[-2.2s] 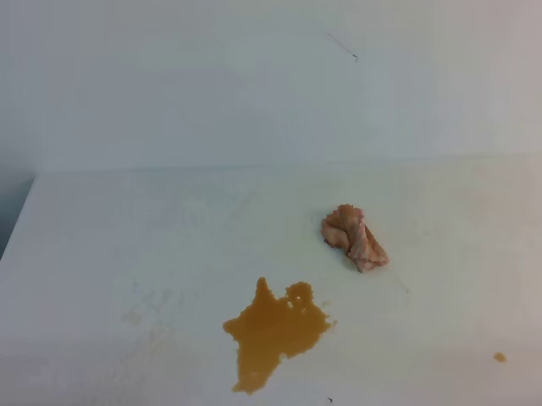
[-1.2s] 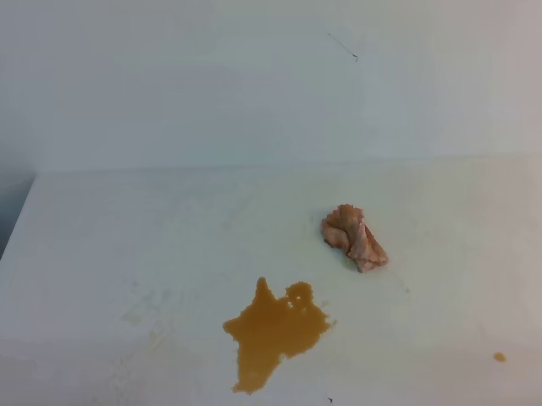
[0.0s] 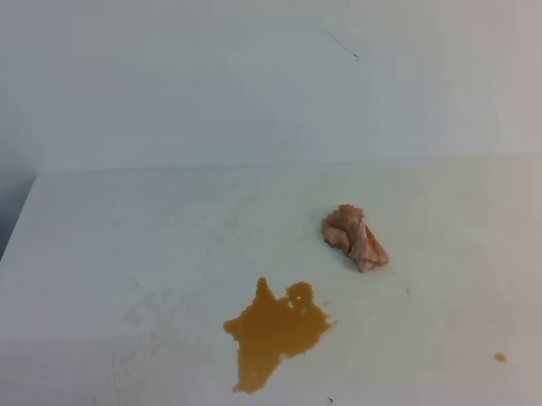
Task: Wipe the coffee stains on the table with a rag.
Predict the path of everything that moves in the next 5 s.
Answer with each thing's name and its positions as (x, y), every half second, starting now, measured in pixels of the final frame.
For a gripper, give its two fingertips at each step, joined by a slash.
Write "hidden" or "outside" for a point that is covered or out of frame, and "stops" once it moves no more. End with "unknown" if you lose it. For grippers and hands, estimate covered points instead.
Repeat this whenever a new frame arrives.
pink rag: (354, 238) (354, 238) (354, 238) (354, 238) (354, 238) (354, 238) (332, 244) (278, 258) (249, 308) (248, 356) (287, 319)
robot's right gripper: outside outside outside outside (408, 176)/(440, 165) (358, 228)/(385, 222) (357, 231)/(360, 231) (302, 221)/(303, 221) (229, 342)/(230, 340) (258, 350)/(259, 349) (311, 308)/(312, 307)

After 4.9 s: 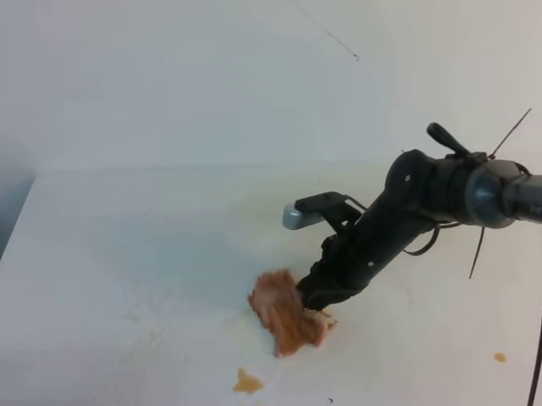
pink rag: (290, 314) (271, 342) (252, 370) (244, 382) (285, 332) (325, 282) (312, 332) (298, 356) (306, 303) (374, 253) (366, 265)
robot's right gripper: (304, 313)/(306, 312) (289, 287)/(290, 287) (246, 319)/(247, 318) (253, 389)/(254, 387) (278, 323)/(279, 322) (347, 273)/(348, 273) (337, 289)/(338, 288) (274, 397)/(275, 396) (322, 300)/(323, 299) (378, 254)/(379, 254) (360, 257)/(369, 251)

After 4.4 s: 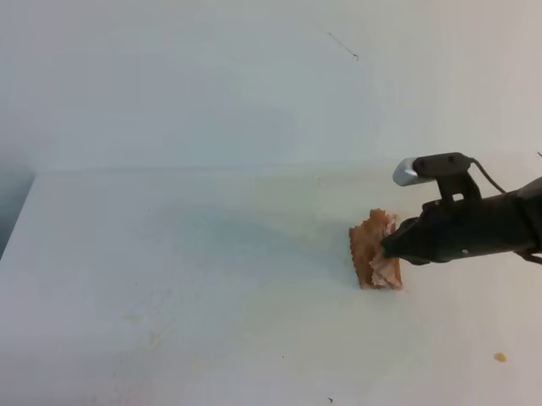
pink rag: (376, 250) (368, 262) (360, 274) (355, 282) stops
robot's right gripper: (377, 255)/(378, 254) (363, 257)/(370, 254) (359, 220)/(369, 213) (420, 89)/(421, 89) (482, 22)/(482, 22) outside outside outside outside outside outside

